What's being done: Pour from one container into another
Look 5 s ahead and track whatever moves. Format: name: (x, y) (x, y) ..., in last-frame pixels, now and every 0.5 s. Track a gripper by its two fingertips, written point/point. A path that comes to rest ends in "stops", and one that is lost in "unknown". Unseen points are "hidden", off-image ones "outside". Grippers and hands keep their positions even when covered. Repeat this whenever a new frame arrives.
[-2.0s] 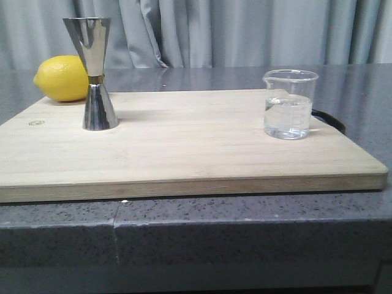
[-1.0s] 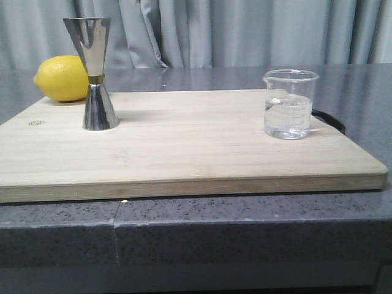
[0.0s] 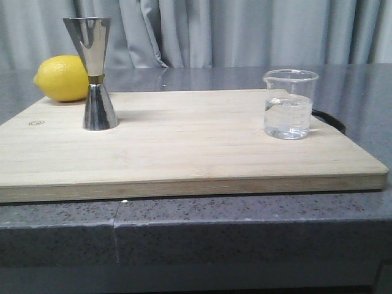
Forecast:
steel double-cone jigger: (94, 73) (94, 73) (94, 73) (94, 73) (94, 73) (94, 73) (94, 73) (94, 73) (94, 73) (95, 62) (98, 36)
robot's left gripper: outside outside outside outside outside/(0, 64) (43, 65)/(59, 65) (74, 66)/(84, 64) (114, 82)/(123, 83) (120, 86)/(126, 87) (122, 85)/(124, 85) (124, 36)/(126, 35)
robot's right gripper: outside outside outside outside outside/(390, 6) outside/(390, 5) outside/(390, 3) outside/(390, 1) outside/(390, 1) outside (340, 49)/(391, 45)

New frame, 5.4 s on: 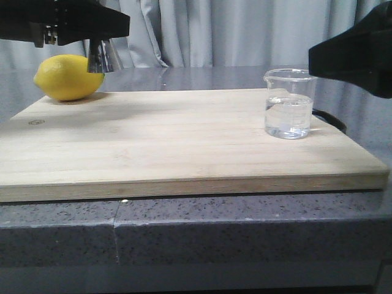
robot's right gripper: (320, 58)/(370, 50) (285, 85)/(332, 74) (270, 91)/(316, 79) (260, 95)/(304, 84) (265, 94)/(310, 84) (265, 93)/(310, 83) (265, 93)/(309, 83) (265, 92)/(309, 82) (258, 98)/(301, 88) (262, 97)/(296, 89) (265, 96)/(293, 89)

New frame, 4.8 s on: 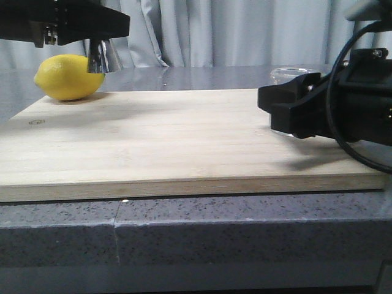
steel double-cone jigger: (100, 15) (100, 15) (101, 17) (117, 22) (137, 27) (145, 30) (146, 34) (146, 37) stops
small clear glass beaker: (295, 102) (295, 102) (280, 71) (247, 20) hidden hidden hidden hidden hidden hidden hidden
robot's left gripper: (125, 27)/(127, 26) (125, 27)/(127, 26) (125, 28)/(127, 27) (149, 32)/(151, 31) (168, 35)/(170, 34) (175, 35)/(178, 34) (176, 37)/(178, 36) (176, 40)/(178, 39) stops
robot's right gripper: (265, 96)/(293, 89) (265, 96)/(293, 89) (260, 76)/(288, 70) (220, 0)/outside outside outside outside outside outside outside outside

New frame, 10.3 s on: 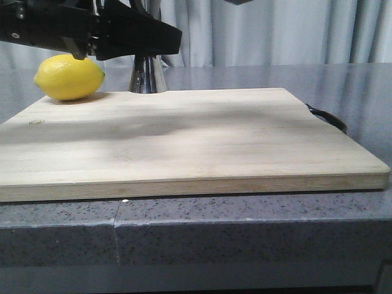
small clear glass beaker: hidden hidden hidden hidden (278, 26) (274, 73) (266, 86) stops
robot's right gripper: outside outside outside outside (258, 20)/(284, 15) (250, 74)/(275, 69) (245, 82)/(268, 77) (243, 81)/(269, 76) (240, 83)/(274, 77) (249, 80)/(285, 72) (269, 48)/(309, 41)

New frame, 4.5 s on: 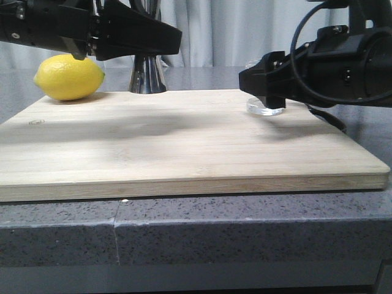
steel double-cone jigger: (146, 37) (146, 37) (149, 36) (138, 51) (121, 50) (110, 66) (107, 69) stops
robot's left gripper: (176, 41)/(178, 40) (176, 41)/(178, 40) (177, 42)/(179, 42) (160, 60)/(162, 61) (144, 62)/(146, 63) (134, 79)/(136, 81) (134, 79)/(136, 81) (135, 82)/(136, 84) stops
robot's right gripper: (249, 80)/(285, 72) (269, 48)/(309, 41) outside outside stops

